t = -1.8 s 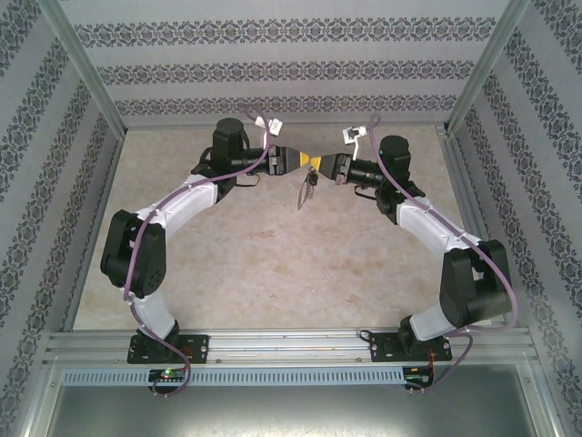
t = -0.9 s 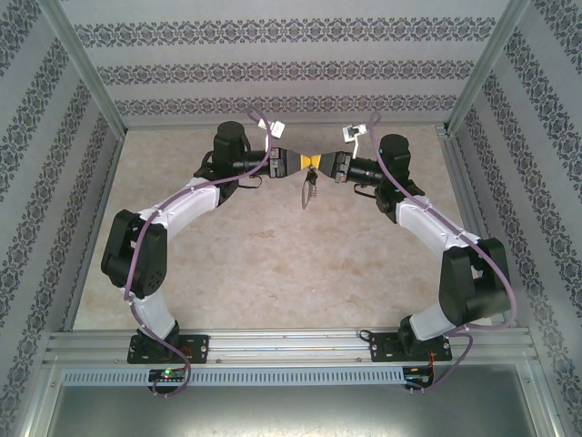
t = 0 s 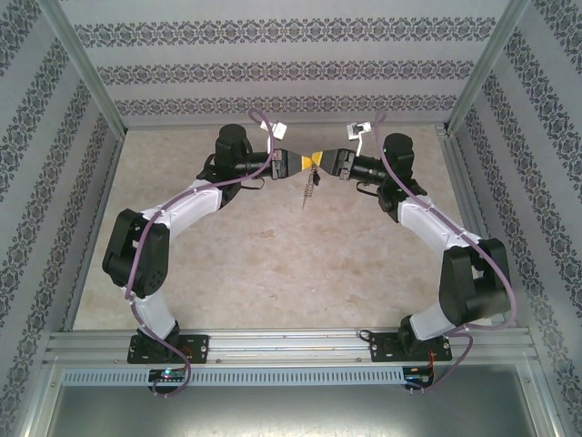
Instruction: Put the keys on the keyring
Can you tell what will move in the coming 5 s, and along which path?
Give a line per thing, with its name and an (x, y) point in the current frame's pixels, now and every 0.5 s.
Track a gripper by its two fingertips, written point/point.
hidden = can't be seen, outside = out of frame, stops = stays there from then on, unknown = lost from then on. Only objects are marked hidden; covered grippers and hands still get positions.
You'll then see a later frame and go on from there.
metal plate with small rings: (308, 188) (308, 184) (309, 180) (306, 180) (305, 180) (301, 179) (295, 178) (298, 176) stops
silver keyring: (313, 163) (313, 159) (311, 155) (310, 153) (310, 154) (307, 153) (306, 154) (306, 155) (308, 153) stops
black-headed key: (316, 178) (316, 173) (315, 168) (314, 167) (313, 166) (310, 166) (305, 167) (302, 168) (311, 167) (309, 163) (307, 164)
robot's left gripper: (311, 162)/(311, 162) (309, 158)/(309, 158) (307, 154)/(307, 154) (306, 152)/(306, 152) (306, 151)/(306, 151) (303, 152)/(303, 152) stops
robot's right gripper: (313, 156)/(317, 156) (326, 173)/(332, 173) (318, 180)/(326, 177) (310, 173)/(319, 169) (310, 171)/(310, 170) (304, 175)/(304, 175) (299, 175)/(299, 175) (294, 175)/(294, 175) (299, 184)/(304, 181) (326, 166)/(332, 163) (319, 141)/(321, 142)

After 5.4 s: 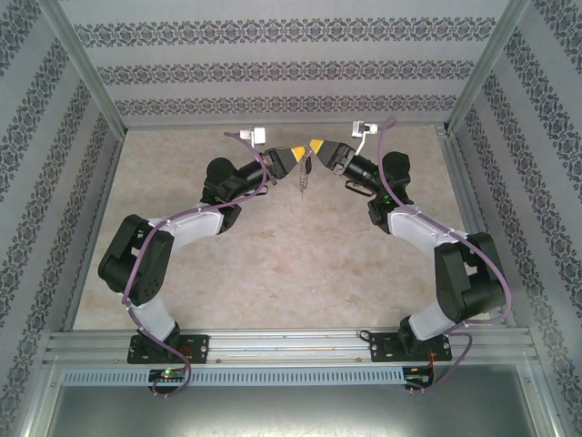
robot's left gripper: (303, 149)/(303, 149) (303, 149)/(303, 149) (302, 149)/(303, 149) (296, 146)/(302, 151) (292, 143)/(299, 148) (299, 148)/(303, 152) (301, 150)/(304, 152) (301, 148)/(304, 150) (303, 148)/(303, 148) (302, 148)/(302, 148) (296, 145)/(296, 145)
robot's right gripper: (312, 142)/(314, 143) (310, 143)/(311, 144) (308, 145)/(308, 145) (317, 142)/(317, 142) (312, 140)/(312, 140) (307, 145)/(307, 145) (305, 146)/(305, 146) (305, 147)/(305, 147) (305, 147)/(305, 147) (312, 148)/(313, 149) (322, 167)/(325, 167)

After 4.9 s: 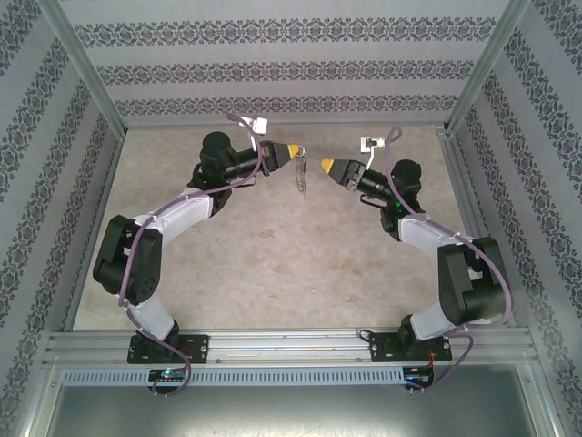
metal plate with small rings: (301, 177) (302, 178) (297, 176) (299, 176) (296, 179) (296, 178) (296, 178) (295, 183) (301, 192) (306, 189) (309, 187)
silver keyring: (300, 150) (302, 148) (304, 149) (306, 150) (306, 151) (306, 152) (306, 153) (306, 156) (306, 161) stops
black-headed key: (304, 164) (306, 164) (307, 163) (312, 162) (313, 161) (309, 164) (306, 167) (307, 169) (313, 169) (316, 167) (319, 164)
robot's left gripper: (297, 147)/(297, 147) (299, 145)/(299, 145) (300, 146)/(300, 146) (302, 147)/(302, 148) (303, 148)/(303, 148) (303, 147)/(303, 148) (303, 148)/(303, 148) (303, 152)/(303, 152) (304, 157)/(304, 157) (305, 160)/(305, 160) (307, 161)/(307, 161)
robot's right gripper: (322, 162)/(325, 162) (309, 174)/(315, 173) (302, 173)/(311, 169) (304, 167)/(312, 164) (307, 169)/(307, 169) (302, 174)/(302, 174) (300, 177)/(300, 176) (303, 179)/(303, 179) (310, 177)/(310, 176) (314, 173)/(314, 172) (317, 168)/(318, 168)

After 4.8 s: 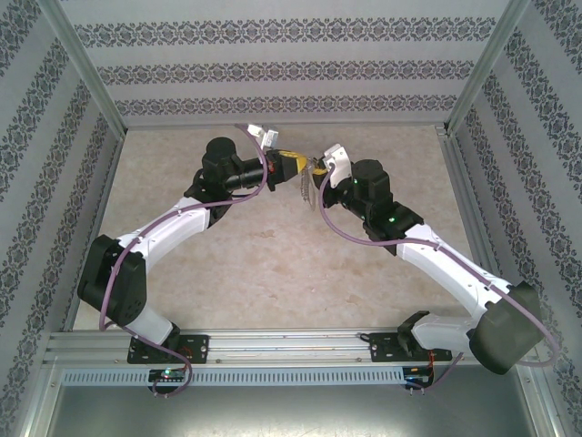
silver keyring: (308, 161) (311, 161) (311, 161) (312, 160) (312, 161) (312, 160) (313, 161) (314, 163) (314, 163) (314, 163) (322, 162)
robot's right gripper: (316, 170)/(317, 170) (317, 168)/(318, 167) (319, 180)/(320, 179) (313, 183)/(314, 183) (309, 184)/(310, 184) (308, 182)/(308, 181) (313, 181)/(314, 181) (321, 180)/(322, 180) (316, 182)/(316, 181) (321, 178)/(321, 177) (327, 174)/(328, 174)

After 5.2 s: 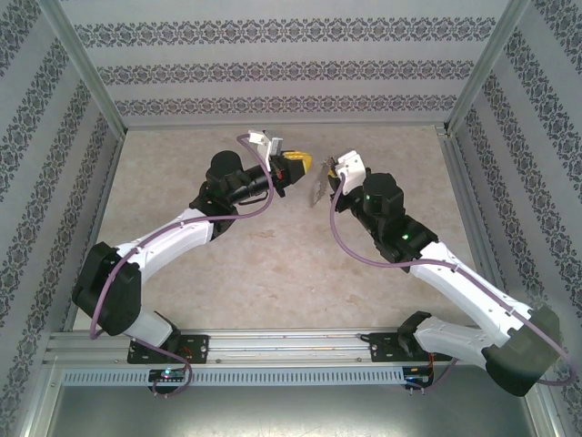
silver keyring: (327, 161) (332, 161) (327, 161) (322, 160) (318, 161) (318, 164) (318, 167) (314, 167) (316, 169) (317, 166) (317, 165)
robot's left gripper: (310, 158)/(310, 158) (309, 157)/(309, 157) (294, 156)/(310, 170) (294, 171)/(309, 189) (300, 170)/(316, 189) (314, 178)/(316, 180) (314, 172)/(315, 172) (311, 171)/(311, 171) (313, 173)/(314, 174) (318, 172)/(318, 172) (317, 169)/(318, 170)
robot's right gripper: (333, 170)/(334, 169) (335, 169)/(336, 169) (335, 169)/(336, 169) (328, 167)/(329, 166) (320, 169)/(320, 169) (318, 174)/(319, 173) (325, 181)/(325, 181) stops

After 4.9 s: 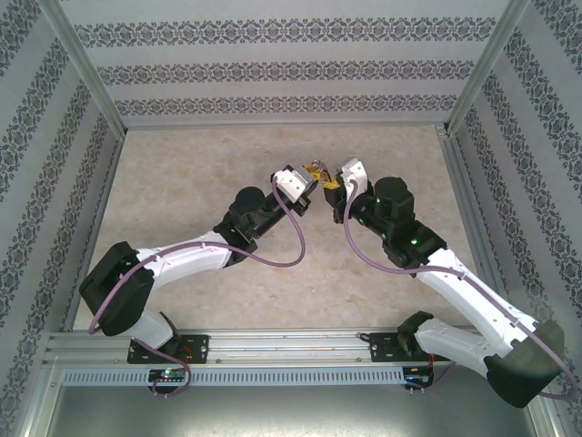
silver keyring: (317, 165) (316, 164) (316, 164) (317, 165) (319, 166) (319, 166) (316, 165) (314, 166) (319, 167) (314, 163) (309, 157)
robot's left gripper: (318, 170)/(318, 170) (316, 169)/(317, 169) (316, 169)/(316, 169) (318, 171)/(318, 171) (318, 171)/(318, 171) (318, 172)/(319, 172) (318, 171)/(318, 172) (312, 171)/(312, 172) (300, 165)/(316, 177) (274, 166)/(302, 181) (261, 164)/(292, 178)
robot's right gripper: (324, 183)/(325, 183) (325, 182)/(326, 181) (320, 181)/(321, 181) (328, 177)/(328, 177) (322, 180)/(323, 180) (329, 178)/(330, 177) (322, 180)/(323, 180) (324, 181)/(325, 180) (324, 171)/(325, 170) (320, 171)/(321, 171) (310, 161)/(311, 161)

